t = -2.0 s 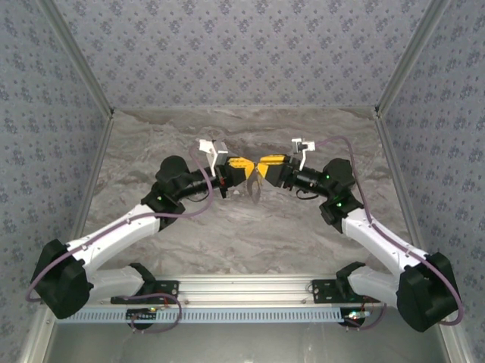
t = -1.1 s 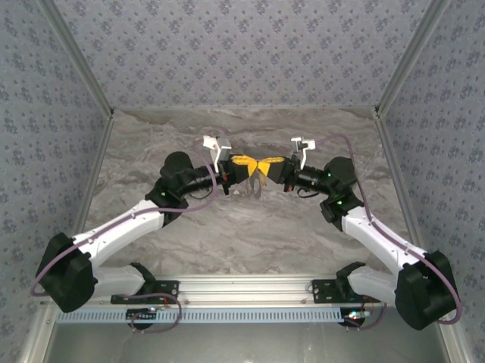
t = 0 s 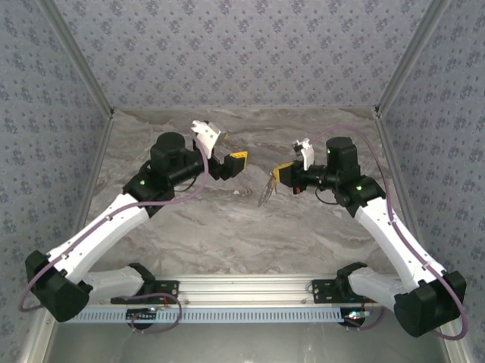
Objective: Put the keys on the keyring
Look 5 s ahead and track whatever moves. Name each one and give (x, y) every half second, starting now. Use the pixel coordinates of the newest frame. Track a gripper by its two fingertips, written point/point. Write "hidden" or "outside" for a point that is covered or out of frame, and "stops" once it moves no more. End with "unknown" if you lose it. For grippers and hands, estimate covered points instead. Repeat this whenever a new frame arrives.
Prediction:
metal keyring plate with small rings: (267, 191) (264, 192) (263, 192) (258, 186) (255, 187) (254, 188) (257, 189) (259, 185) (261, 181) (254, 179) (261, 181)
key with yellow tag: (274, 181) (269, 179) (264, 178) (263, 178) (261, 178) (258, 178) (259, 177) (262, 173) (265, 168) stops
robot's left gripper: (227, 136)/(246, 153) (238, 149)/(251, 164) (248, 158)/(253, 168) (252, 165)/(255, 173) (256, 163)/(258, 169) (257, 165)/(259, 171) (259, 169)/(259, 171) (260, 167)/(260, 167) (258, 160)/(258, 160) stops
robot's right gripper: (274, 172)/(275, 172) (270, 170)/(270, 170) (265, 172)/(265, 171) (262, 169)/(262, 169) (261, 169)/(261, 169) (261, 168)/(261, 167) (260, 168)/(261, 168) (271, 163)/(280, 157) (278, 163)/(285, 159) (268, 165)/(275, 158) (264, 169)/(268, 163)

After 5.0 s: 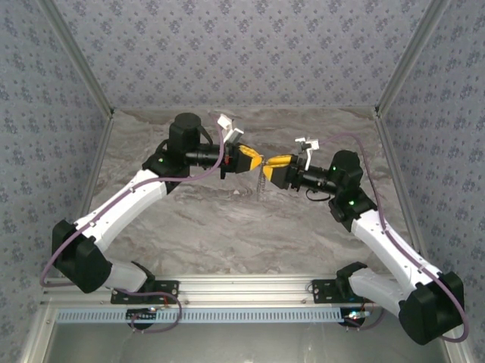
metal keyring plate with small rings: (261, 181) (259, 180) (255, 183) (250, 185) (252, 183) (264, 177) (272, 176) (261, 184) (261, 180) (263, 179) (259, 187)
robot's right gripper: (264, 168)/(268, 162) (267, 170)/(267, 170) (266, 171)/(266, 171) (260, 173)/(261, 173) (273, 178)/(276, 173) (295, 168)/(313, 167) (305, 159)/(325, 162) (290, 153)/(297, 153) (273, 160)/(276, 158) (268, 160)/(270, 157) (267, 162)/(268, 160)

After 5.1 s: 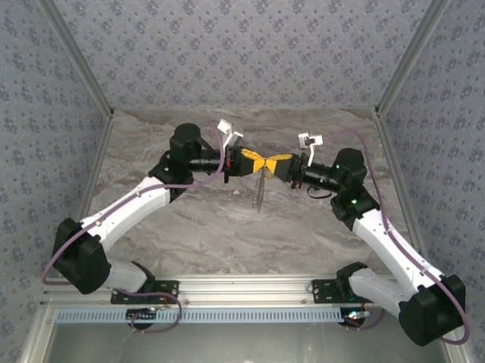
metal keyring plate with small rings: (258, 189) (264, 183) (270, 176) (265, 179) (261, 185) (260, 189) (261, 190) (261, 190) (261, 185) stops
robot's left gripper: (264, 162)/(264, 162) (264, 160)/(264, 160) (252, 146)/(255, 154) (253, 153)/(255, 160) (256, 160)/(257, 167) (261, 163)/(262, 168) (262, 167)/(262, 167) (264, 164)/(264, 164) stops
robot's right gripper: (267, 162)/(268, 161) (269, 160)/(269, 160) (276, 162)/(276, 161) (270, 167)/(270, 167) (267, 167)/(267, 166) (265, 167)/(265, 166) (264, 166)/(265, 166) (286, 158)/(292, 153) (277, 169)/(284, 159) (267, 172)/(273, 163) (270, 174)/(271, 173)

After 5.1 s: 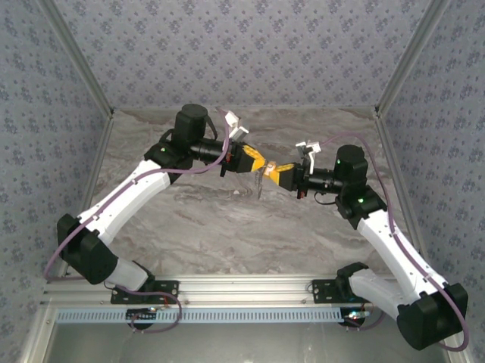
metal keyring plate with small rings: (259, 182) (252, 181) (248, 179) (252, 177) (256, 175) (261, 175) (260, 178) (257, 174) (262, 172) (260, 171) (258, 170)
key with yellow tag: (270, 168) (263, 171) (258, 173) (262, 169) (266, 165) (269, 162) (267, 164) (266, 164) (269, 162) stops
robot's left gripper: (264, 163)/(264, 163) (263, 159)/(263, 159) (263, 160)/(263, 160) (260, 154)/(260, 154) (263, 152)/(263, 152) (264, 150)/(264, 150) (266, 149)/(266, 149) stops
robot's right gripper: (270, 174)/(271, 174) (267, 176)/(267, 176) (257, 180)/(257, 180) (282, 179)/(284, 176) (285, 160)/(291, 154) (274, 158)/(279, 151) (269, 159)/(270, 157) (263, 162)/(263, 161) (286, 159)/(287, 156) (287, 148)/(289, 144) (273, 150)/(275, 146)

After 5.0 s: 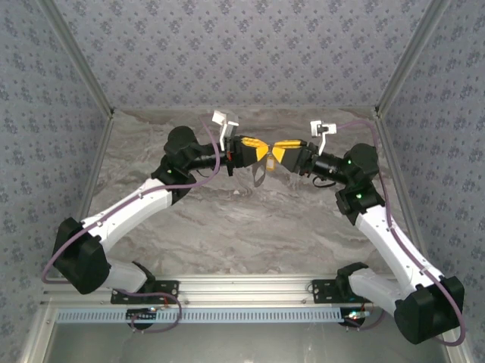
metal keyring plate with small rings: (258, 170) (265, 175) (271, 177) (275, 178) (266, 184) (262, 184) (256, 184) (259, 188) (264, 187) (260, 186) (263, 181)
key with yellow tag: (271, 162) (271, 164) (273, 166) (283, 168) (273, 177) (272, 177) (271, 176) (271, 175) (271, 175) (273, 174) (271, 170)
robot's left gripper: (267, 148)/(267, 148) (267, 148)/(267, 148) (265, 145)/(267, 151) (252, 136)/(256, 146) (257, 152)/(258, 157) (261, 158)/(261, 162) (263, 160)/(263, 164) (264, 163)/(264, 163) (264, 163)/(264, 165) (264, 164)/(264, 164) (265, 159)/(265, 159)
robot's right gripper: (273, 150)/(275, 146) (269, 149)/(270, 148) (274, 151)/(274, 151) (279, 156)/(279, 156) (269, 165)/(269, 165) (266, 166)/(267, 165) (266, 164)/(266, 164) (265, 164)/(266, 164) (265, 164)/(266, 164) (266, 164)/(268, 162) (287, 155)/(294, 147)

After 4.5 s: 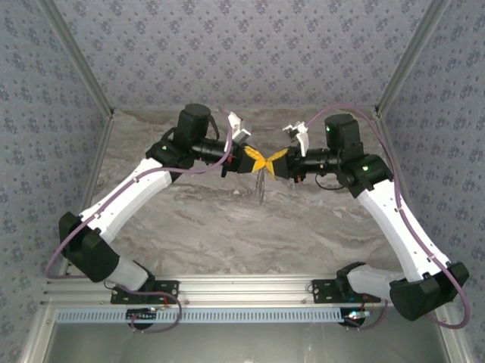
metal keyring plate with small rings: (260, 186) (263, 181) (263, 179) (261, 179) (259, 180) (258, 181) (259, 181) (263, 181) (267, 181) stops
key with yellow tag: (273, 174) (271, 170) (270, 166) (270, 165) (270, 165) stops
robot's left gripper: (264, 164)/(264, 164) (265, 159)/(265, 159) (266, 153)/(266, 153) (266, 150)/(266, 150) (266, 149)/(266, 149) (267, 150)/(267, 150) stops
robot's right gripper: (266, 164)/(268, 162) (287, 155)/(294, 148) (271, 167)/(276, 157) (268, 164)/(268, 163) (266, 162)/(266, 162) (261, 161)/(261, 160) (284, 163)/(288, 158) (286, 153)/(290, 147) (277, 152)/(279, 148) (274, 152)/(277, 148) (285, 149)/(289, 144)

